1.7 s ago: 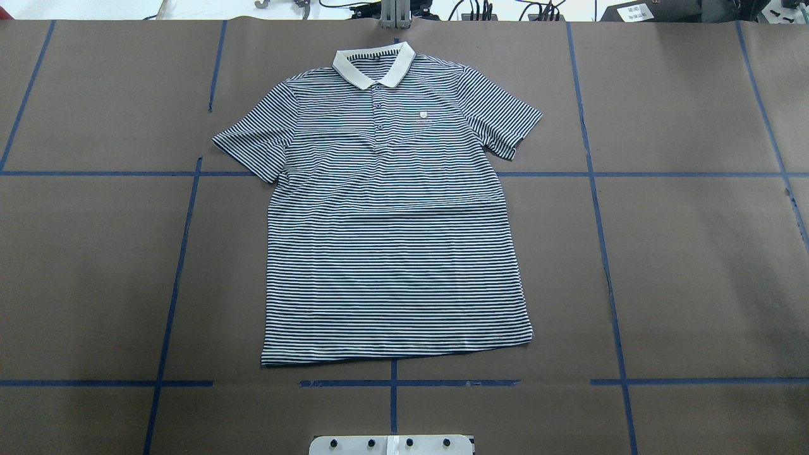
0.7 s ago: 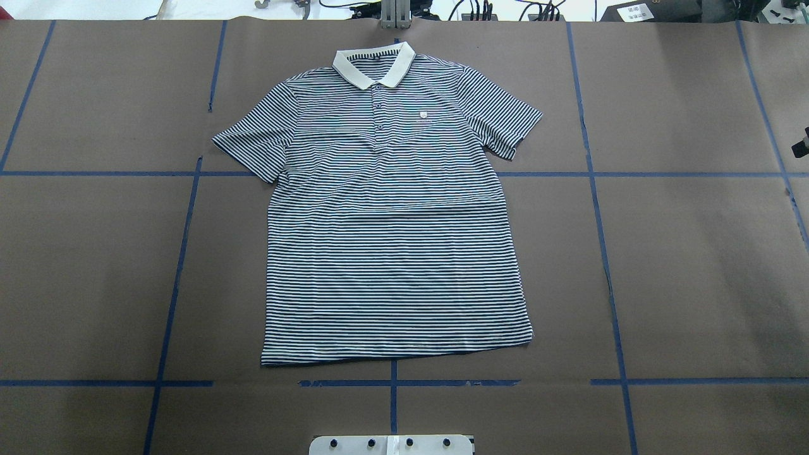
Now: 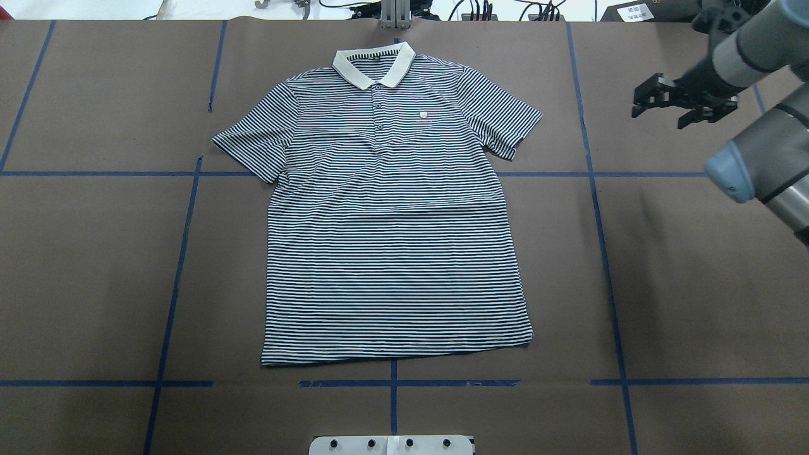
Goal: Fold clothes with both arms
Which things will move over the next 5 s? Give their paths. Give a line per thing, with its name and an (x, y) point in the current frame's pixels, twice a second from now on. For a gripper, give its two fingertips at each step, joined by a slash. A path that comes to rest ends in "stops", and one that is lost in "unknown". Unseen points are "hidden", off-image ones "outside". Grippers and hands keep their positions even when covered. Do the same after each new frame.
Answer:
robot's left gripper: outside outside outside outside outside outside outside outside outside/(8, 117) (112, 108)/(152, 112) (177, 118)/(211, 120)
robot's right gripper: (630, 115)/(673, 126) (549, 101)/(583, 113) (531, 113)/(560, 123) (526, 113)/(550, 121) (533, 118)/(534, 118) (489, 109)/(489, 109) (435, 101)/(435, 101) (436, 91)/(440, 93) (405, 75)/(438, 90) (409, 88)/(451, 108) (440, 90)/(482, 112)

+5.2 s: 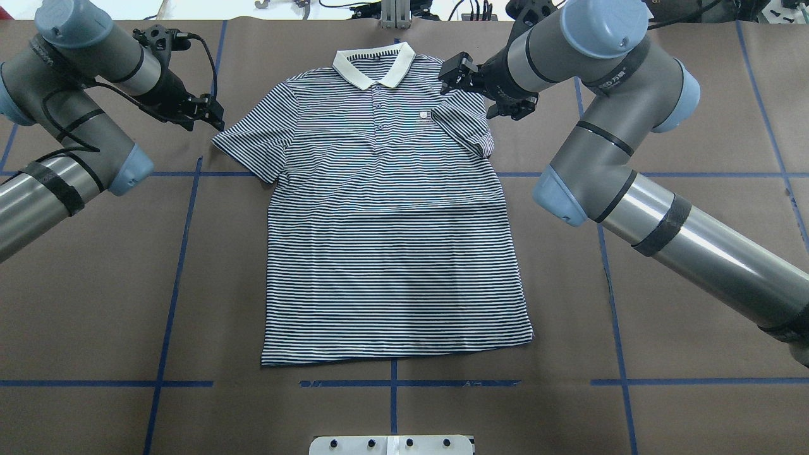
robot's left gripper: (192, 127)/(223, 128) (209, 140)/(232, 141) (226, 139)/(228, 139) (274, 119)/(275, 119) (321, 120)/(322, 120) (320, 117)/(333, 115) (304, 146)/(333, 142) (297, 159)/(327, 155) (300, 164)/(330, 159) (296, 169)/(326, 164) (296, 169)/(326, 165)
robot's right gripper: (444, 91)/(485, 113) (445, 92)/(486, 114) (445, 92)/(487, 114) (446, 93)/(488, 115) (447, 94)/(489, 116) (452, 103)/(493, 125) (467, 187)/(507, 207) (477, 275)/(518, 297) (500, 319)/(541, 343) (501, 328)/(539, 351) (506, 325)/(541, 346)

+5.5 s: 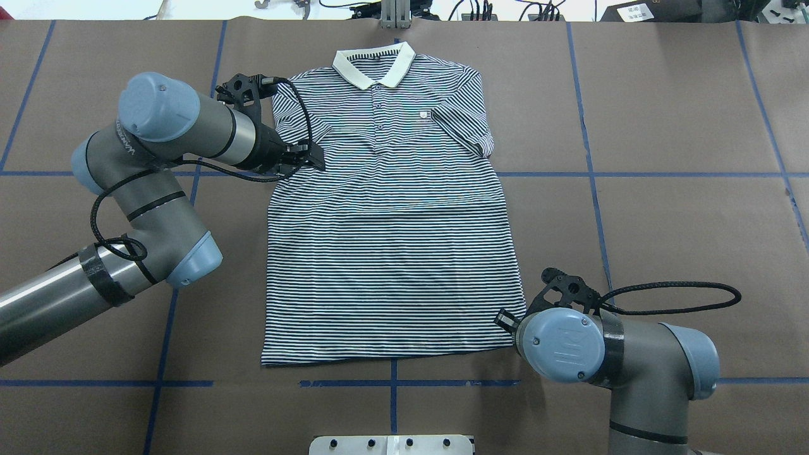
striped polo shirt: (389, 214) (389, 214) (389, 214) (389, 214) (389, 214) (389, 214) (389, 215) (390, 224) (392, 236) (393, 238) (393, 210)
robot's left gripper: (294, 170)/(324, 166) (289, 184)/(319, 177) (286, 279)/(318, 268) (269, 338)/(302, 326) (256, 352)/(288, 340) (258, 356)/(285, 346) (264, 354)/(264, 354) (258, 360)/(258, 360) (259, 397)/(260, 397) (269, 385)/(269, 385) (285, 245)/(285, 245)
robot's right gripper: (517, 331)/(529, 339) (519, 334)/(520, 335) (519, 334)/(520, 334) (519, 334)/(520, 334) (519, 334)/(519, 335) (518, 334)/(519, 335) (519, 334)/(520, 335) (524, 348)/(525, 348) (532, 391)/(533, 392) (537, 350)/(538, 350) (519, 238)/(520, 239)

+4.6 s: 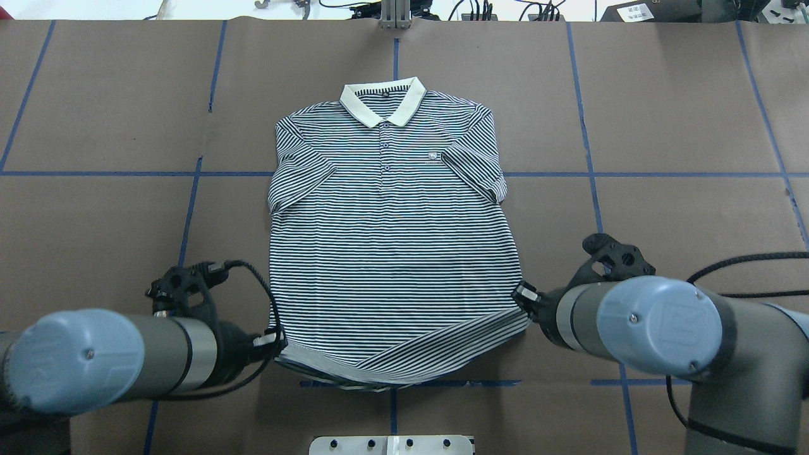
striped polo shirt: (393, 239) (393, 199) (392, 181) (390, 173) stops
robot's left gripper: (275, 352)/(276, 351) (276, 210)/(277, 210) (261, 145)/(261, 145) (267, 114)/(267, 114) (269, 104)/(270, 104) (269, 105)/(270, 105) (260, 110)/(262, 110) (247, 114)/(271, 108) (248, 115)/(272, 108) (251, 113)/(275, 106) (254, 111)/(279, 104)
robot's right gripper: (532, 318)/(532, 319) (521, 212)/(522, 212) (514, 144)/(515, 145) (499, 110)/(500, 110) (496, 106)/(497, 107) (489, 111)/(496, 116) (481, 105)/(499, 118) (487, 143)/(509, 159) (492, 191)/(518, 211) (491, 210)/(516, 231) (496, 214)/(519, 233)

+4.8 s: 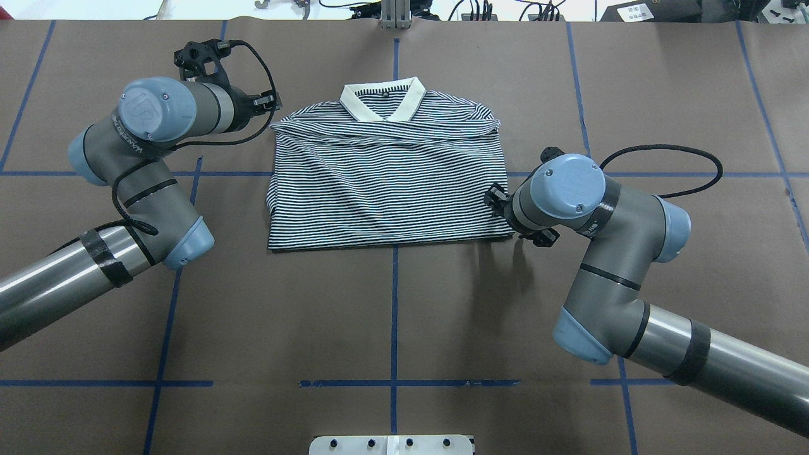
striped polo shirt: (389, 171) (389, 171) (393, 179) (434, 250) (459, 296) (459, 298) (459, 298) (459, 298) (459, 298) (452, 292) (427, 272)
robot's left gripper: (253, 112)/(277, 105) (256, 110)/(280, 103) (264, 106)/(286, 99) (287, 119)/(311, 112) (290, 171)/(318, 156) (293, 275)/(325, 261) (295, 295)/(327, 282) (296, 295)/(323, 285) (299, 302)/(324, 293) (307, 299)/(315, 296) (296, 271)/(297, 271)
robot's right gripper: (495, 213)/(519, 233) (502, 220)/(511, 228) (508, 238)/(508, 238) (530, 356)/(531, 357) (539, 421)/(555, 431) (522, 335)/(566, 371) (531, 307)/(574, 343) (536, 297)/(577, 333) (535, 294)/(576, 331) stops

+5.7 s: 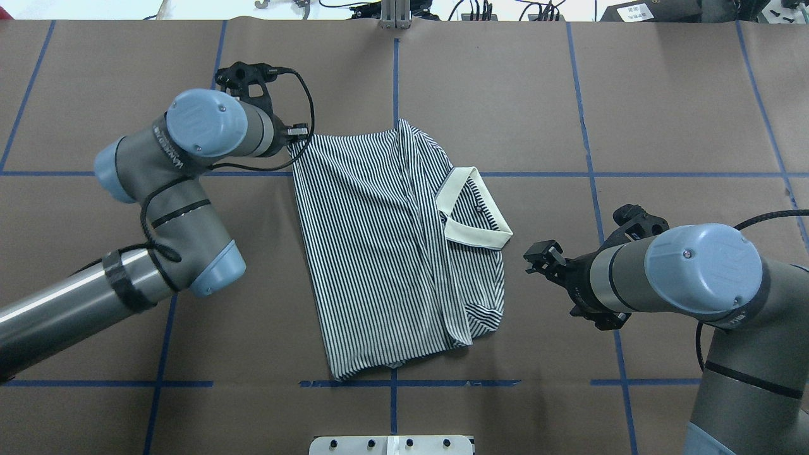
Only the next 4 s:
striped polo shirt: (394, 245) (383, 232) (372, 219) stops
robot's left gripper: (289, 140)/(289, 140) (284, 91)/(294, 90) (260, 108)/(285, 105) (244, 120)/(269, 117) (241, 121)/(266, 119) (240, 122)/(266, 119) (241, 121)/(267, 118) (241, 120)/(267, 117) (230, 125)/(256, 122)
robot's right gripper: (530, 271)/(569, 309) (513, 259)/(552, 298) (454, 246)/(494, 279) (409, 285)/(457, 296) (392, 310)/(441, 305) (391, 312)/(438, 305) (433, 315)/(478, 303) (483, 316)/(530, 300) (421, 288)/(468, 274)

